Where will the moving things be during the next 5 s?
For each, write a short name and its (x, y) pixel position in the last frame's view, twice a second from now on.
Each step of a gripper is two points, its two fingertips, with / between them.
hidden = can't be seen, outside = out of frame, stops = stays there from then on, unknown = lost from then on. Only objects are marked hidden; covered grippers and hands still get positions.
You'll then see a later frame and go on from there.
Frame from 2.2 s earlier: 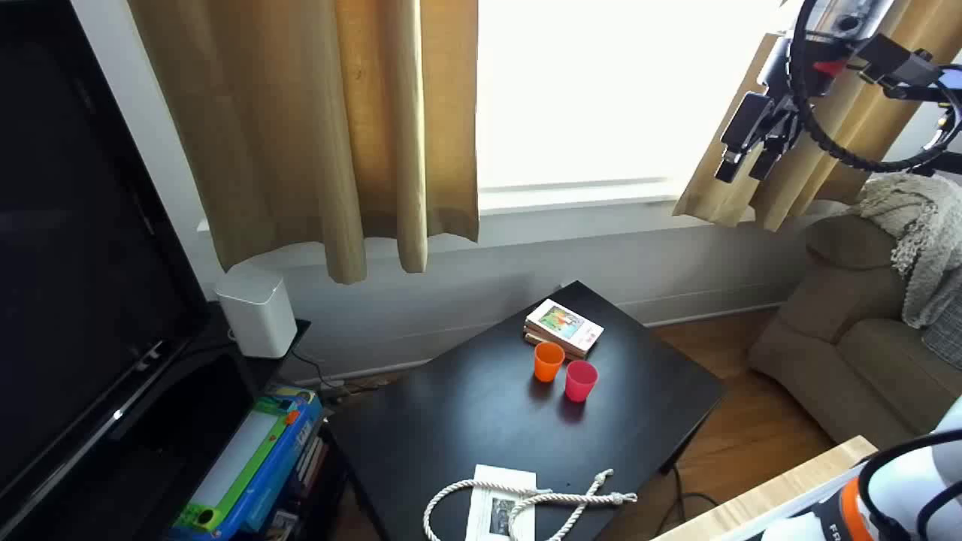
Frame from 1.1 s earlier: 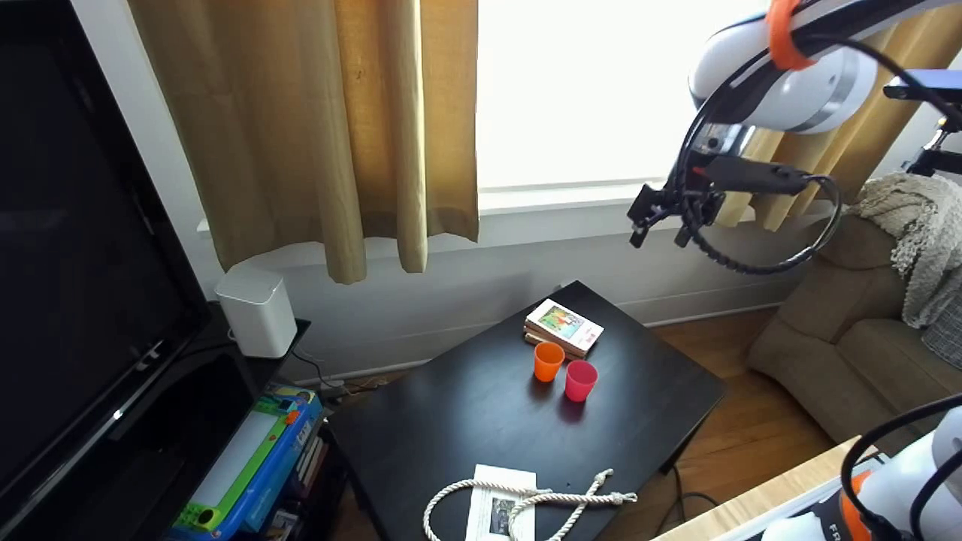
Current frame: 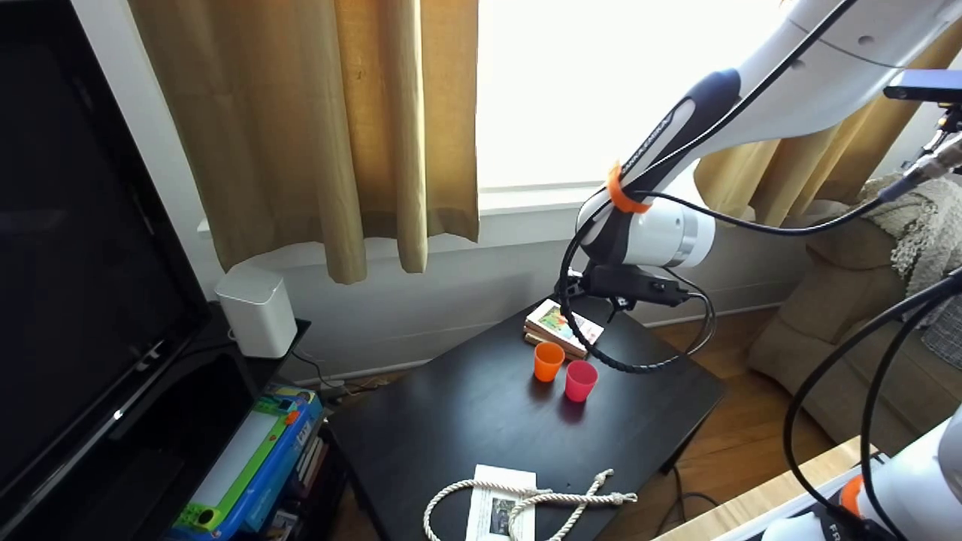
red plastic cup: (580, 380) (580, 380) (580, 380) (580, 380) (578, 381) (571, 384) (555, 391) stops
gripper: (604, 318)/(563, 312) (597, 357)/(558, 356) (583, 369)/(547, 370) (579, 374)/(545, 378) (570, 377)/(538, 382) (552, 382)/(519, 387) (544, 389)/(511, 392) (544, 388)/(510, 389) (551, 380)/(516, 378) (583, 383)/(547, 377) (590, 388)/(555, 375)

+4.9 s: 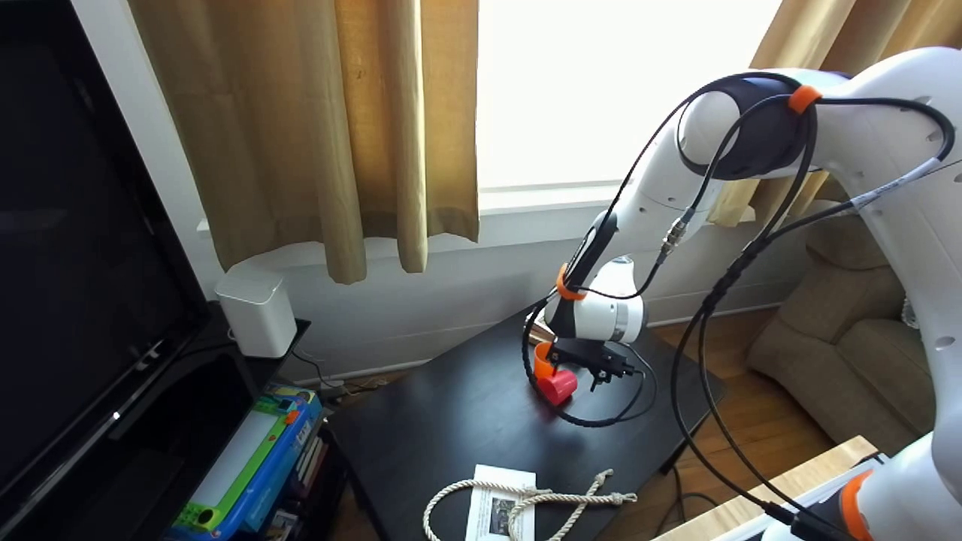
red plastic cup: (556, 388) (556, 388) (555, 387) (554, 386) (553, 386) (554, 387) (547, 388) (528, 379) (516, 370) hidden hidden
gripper: (590, 388)/(556, 375) (588, 392)/(555, 376) (580, 388)/(549, 371) (579, 393)/(548, 374) (577, 389)/(548, 371) (576, 389)/(548, 371) (566, 387)/(545, 374) (538, 380)/(516, 366) (533, 361)/(511, 349) stops

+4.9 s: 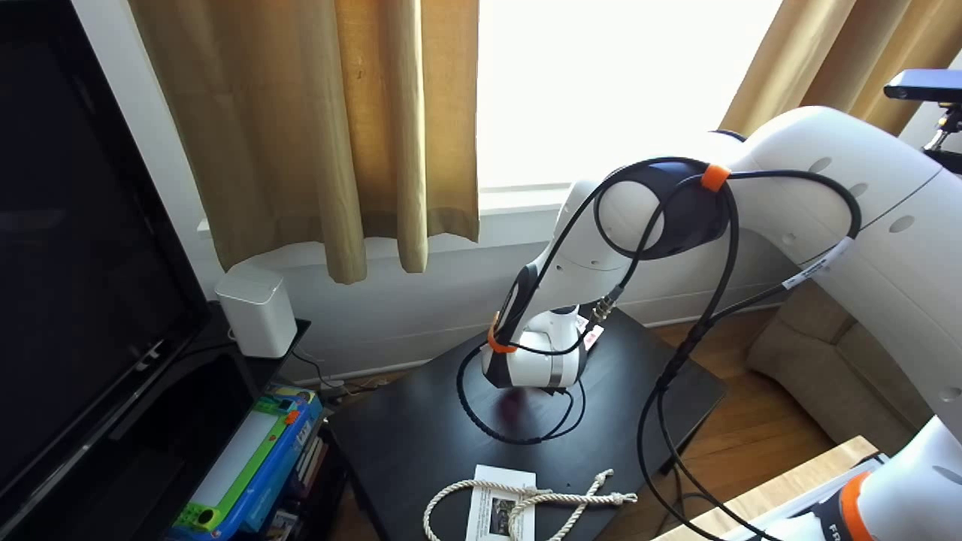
gripper: (531, 365)/(509, 354) (539, 364)/(518, 351) (543, 363)/(522, 351) (537, 369)/(515, 358) (533, 367)/(511, 355) (533, 367)/(511, 355) (520, 384)/(499, 372) (527, 389)/(497, 373) (521, 382)/(492, 366) (524, 381)/(498, 365) (527, 382)/(500, 363)

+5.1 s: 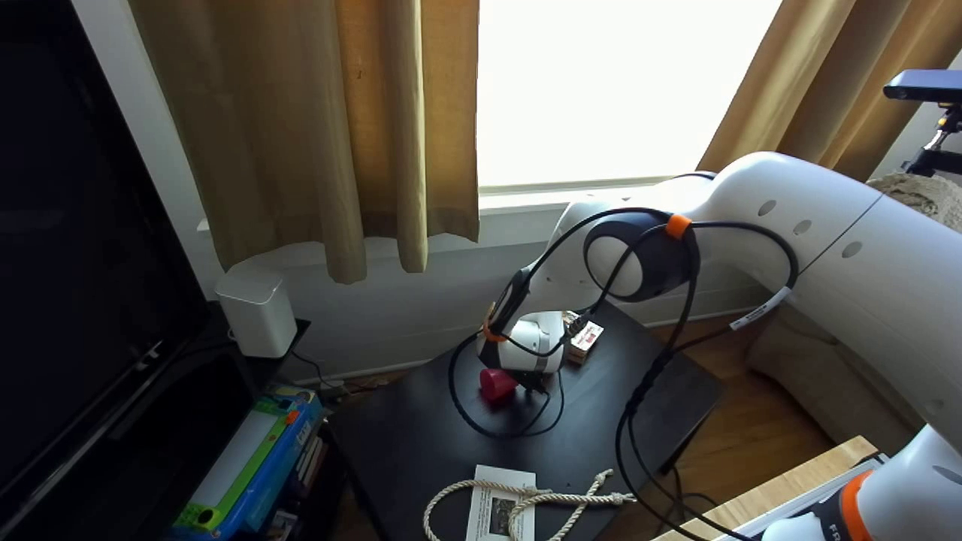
gripper: (527, 383)/(501, 364) (526, 386)/(502, 365) (520, 385)/(500, 360) (512, 385)/(498, 365) (512, 383)/(498, 365) (515, 374)/(498, 359) (521, 360)/(501, 348) (532, 355)/(512, 344) (529, 347)/(508, 338) stops

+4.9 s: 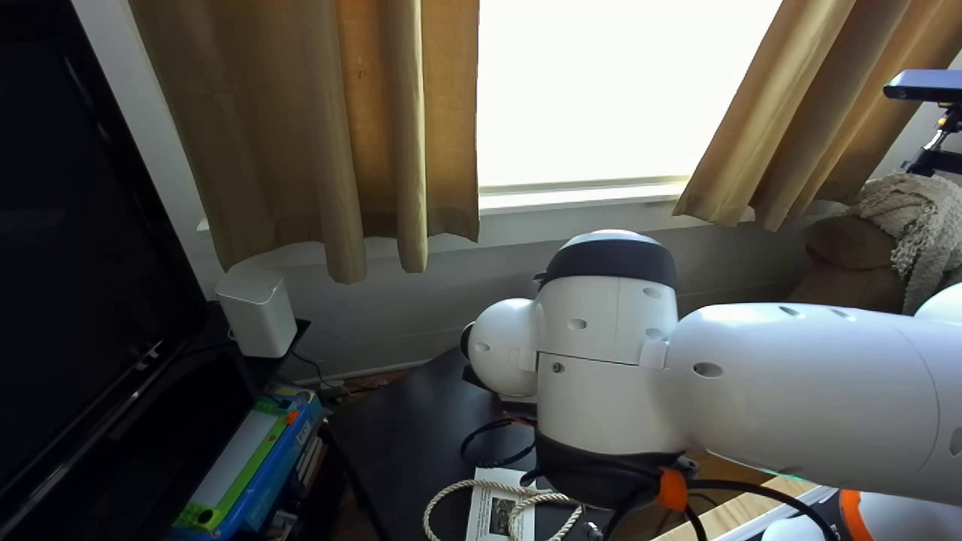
gripper: (526, 351)/(504, 343) (530, 353)/(509, 344) (534, 364)/(515, 351) (545, 367)/(526, 353) (548, 373)/(524, 356) (543, 372)/(517, 354) (543, 347)/(518, 328) (538, 343)/(512, 323) (548, 338)/(521, 320) (557, 343)/(531, 324) (556, 351)/(530, 332)

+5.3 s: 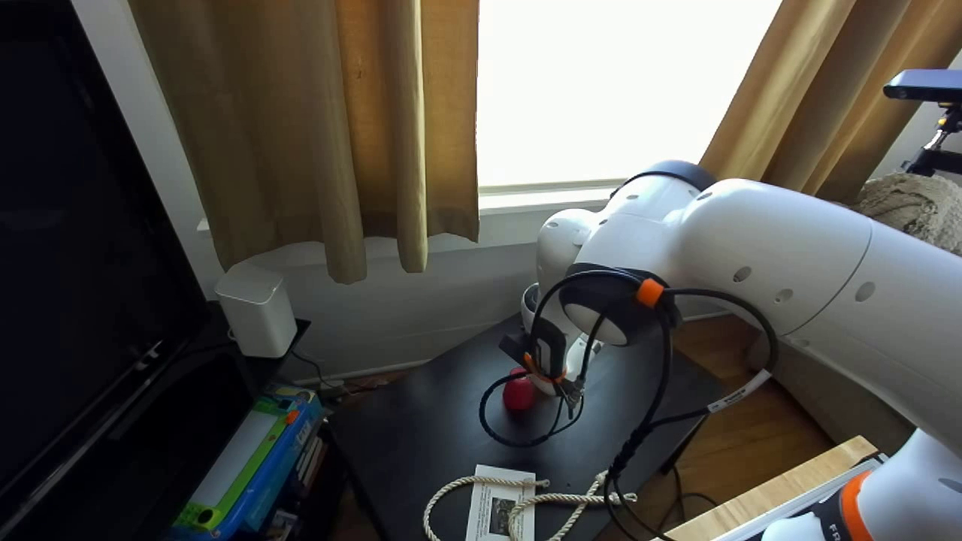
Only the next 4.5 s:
gripper: (558, 358)/(532, 339) (567, 367)/(541, 348) (575, 372)/(549, 355) (575, 374)/(550, 356) (572, 371)/(547, 353) (574, 379)/(546, 363) (574, 377)/(547, 361) (573, 372)/(546, 357) (576, 362)/(545, 352) (566, 353)/(533, 348)

